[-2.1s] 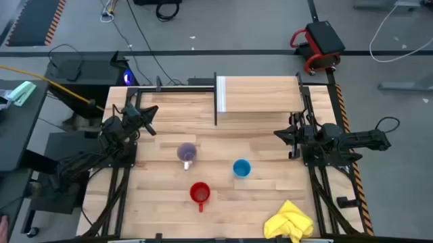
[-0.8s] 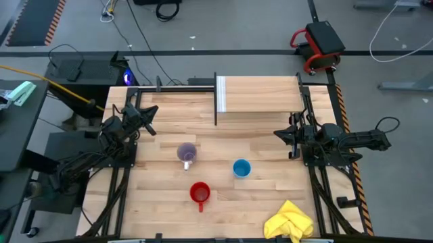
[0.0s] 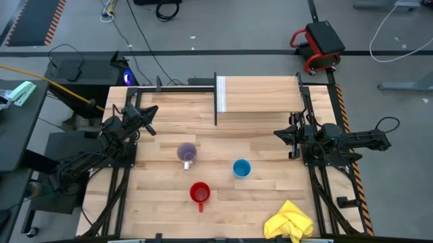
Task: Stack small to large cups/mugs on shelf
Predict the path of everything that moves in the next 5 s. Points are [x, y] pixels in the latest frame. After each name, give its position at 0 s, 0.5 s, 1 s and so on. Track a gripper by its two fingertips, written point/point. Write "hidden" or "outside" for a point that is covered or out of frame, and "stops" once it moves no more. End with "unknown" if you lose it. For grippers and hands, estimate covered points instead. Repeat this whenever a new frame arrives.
robot's left gripper: [158, 106]/[158, 107] [158, 106]/[158, 106] [158, 106]/[158, 105] [162, 111]/[162, 111] [162, 123]/[161, 123] [161, 128]/[161, 129] [177, 159]/[177, 159] [175, 187]/[175, 187] [180, 198]/[180, 199] [188, 199]/[189, 200] [195, 196]/[196, 197]
robot's right gripper: [274, 132]/[274, 131] [274, 132]/[274, 131] [274, 132]/[274, 131] [283, 125]/[282, 125] [299, 121]/[298, 120] [283, 127]/[282, 126] [261, 152]/[261, 151] [238, 182]/[238, 182] [219, 190]/[219, 189] stops

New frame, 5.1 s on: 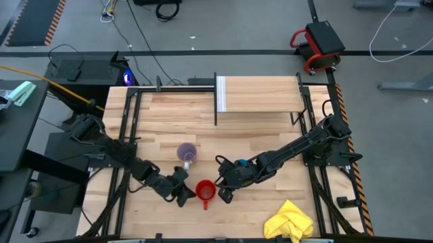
red mug: [206, 192] [206, 191] [206, 191] [206, 191] [206, 191] [207, 191] [208, 191] [211, 189] [214, 187] [218, 184] [230, 144]
robot's right gripper: [218, 186]/[219, 186] [214, 193]/[215, 192] [207, 184]/[208, 181] [212, 183]/[213, 179] [213, 186]/[214, 182] [212, 184]/[213, 181] [212, 183]/[213, 180] [214, 184]/[215, 181] [214, 184]/[215, 183] [217, 177]/[217, 177] [227, 139]/[227, 139]

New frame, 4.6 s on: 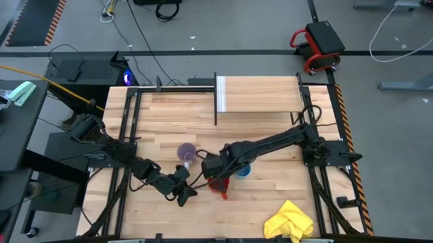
red mug: [219, 184] [233, 134] [248, 84] [275, 92] [287, 98] [286, 94] stops
robot's left gripper: [197, 194]/[198, 194] [198, 194]/[198, 194] [198, 194]/[198, 194] [198, 192]/[199, 193] [201, 187]/[201, 187] [201, 187]/[201, 187] [202, 185]/[202, 186] [202, 185]/[202, 186] [202, 185]/[202, 186] [202, 185]/[202, 186] [203, 181]/[204, 182]
robot's right gripper: [221, 171]/[221, 170] [230, 129]/[230, 128] [258, 75]/[258, 75] [287, 83]/[287, 82] [293, 92]/[293, 92] [291, 86]/[291, 86] [290, 85]/[291, 85] [288, 85]/[291, 84] [290, 80]/[294, 78] [286, 83]/[287, 82] [276, 99]/[276, 99]

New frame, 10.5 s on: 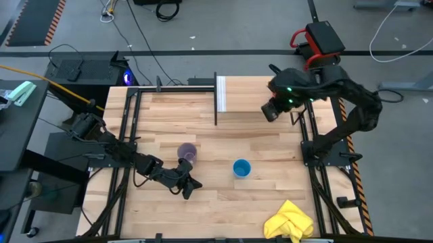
blue cup: [242, 169] [242, 169] [242, 169] [242, 169] [242, 169] [242, 169] [242, 169] [241, 169] [241, 169] [242, 154] [244, 135]
robot's right gripper: [264, 110]/[265, 109] [271, 141]/[271, 140] [277, 160]/[278, 160] [276, 157]/[278, 156] [260, 154]/[264, 151] [250, 162]/[252, 158] [245, 163]/[248, 160] [245, 168]/[248, 164] [245, 165]/[247, 163] [246, 160]/[246, 160] [250, 140]/[251, 140]

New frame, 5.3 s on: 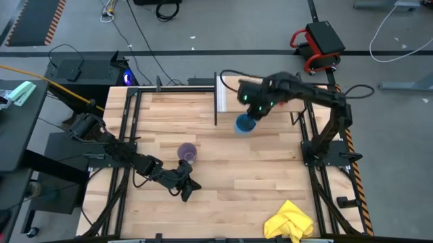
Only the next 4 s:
blue cup: [245, 124] [254, 99] [261, 89] stops
robot's left gripper: [201, 187]/[201, 188] [202, 186]/[202, 186] [204, 180]/[204, 180] [204, 179]/[204, 180] [204, 179]/[205, 180] [204, 179]/[205, 180] [204, 179]/[205, 180] [206, 182]/[206, 183] [211, 182]/[211, 182]
robot's right gripper: [251, 118]/[251, 118] [260, 92]/[260, 92] [268, 83]/[268, 83] [269, 82]/[269, 82] [266, 83]/[266, 83] [265, 84]/[267, 82] [264, 77]/[266, 74] [261, 76]/[263, 73] [256, 110]/[257, 106]

